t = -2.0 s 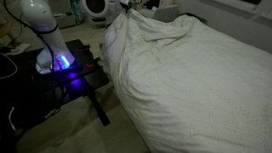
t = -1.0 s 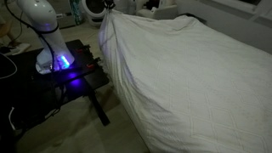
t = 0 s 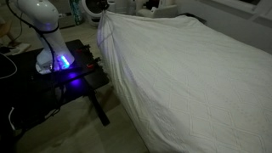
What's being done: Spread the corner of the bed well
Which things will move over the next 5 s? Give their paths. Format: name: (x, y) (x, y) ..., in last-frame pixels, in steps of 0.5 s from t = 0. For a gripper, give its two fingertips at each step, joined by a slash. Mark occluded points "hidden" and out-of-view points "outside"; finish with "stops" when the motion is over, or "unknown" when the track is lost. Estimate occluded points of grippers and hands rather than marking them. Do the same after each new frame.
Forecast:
gripper: (103, 14)/(103, 14) (101, 13)/(100, 13) (102, 1)/(96, 1) (123, 5)/(115, 6) (132, 15)/(125, 15) (129, 16)/(123, 16) (125, 23)/(120, 22) (124, 30)/(121, 29) (125, 34)/(122, 34) (126, 37)/(123, 37) (124, 37)/(123, 37)

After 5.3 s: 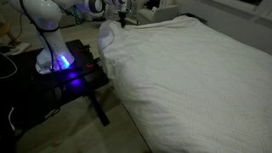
gripper: (122, 30)/(122, 30) (121, 23)/(120, 23) (121, 20)/(120, 20) (116, 12)/(113, 12) (118, 18)/(111, 16) (114, 27)/(107, 25) (111, 27)/(104, 24) (109, 33)/(102, 30) (106, 34)/(100, 31) (106, 36)/(102, 34) (109, 30)/(108, 30)

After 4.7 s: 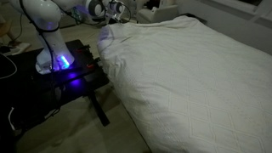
gripper: (107, 35)/(105, 34) (110, 23)/(110, 23) (110, 18)/(109, 18) (112, 15)/(106, 12) (116, 9)/(109, 7) (112, 8)/(104, 6) (108, 7)/(99, 4) (107, 6)/(99, 3) (107, 7)/(99, 3) (108, 5)/(100, 2) (110, 6)/(102, 2)

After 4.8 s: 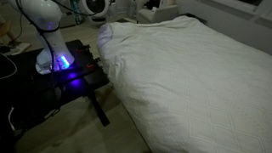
gripper: (109, 5)/(101, 1) (110, 8)/(102, 4) (111, 13)/(104, 8) (117, 20)/(109, 16) (121, 26)/(113, 24) (121, 31)/(113, 29) (119, 31)/(116, 30) (113, 24)/(113, 24) (112, 24)/(112, 24) (111, 23)/(110, 23) (106, 18)/(101, 17)

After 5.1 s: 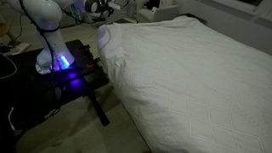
gripper: (108, 16)/(102, 15) (117, 9)/(110, 8) (126, 6)/(118, 5) (133, 3)/(125, 3) (135, 3)/(128, 2) (135, 3)/(128, 2) (134, 4)/(127, 3) (122, 10)/(115, 8) (114, 16)/(106, 13) (112, 22)/(105, 20) (103, 24)/(96, 20)

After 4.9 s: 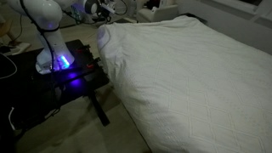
gripper: (105, 24)/(98, 20) (103, 27)/(96, 21) (107, 33)/(99, 28) (107, 33)/(99, 30) (103, 33)/(95, 29) (102, 34)/(96, 31) (100, 31)/(99, 30) (101, 23)/(101, 23) (110, 19)/(110, 18) (125, 14)/(125, 14) (141, 14)/(140, 14)

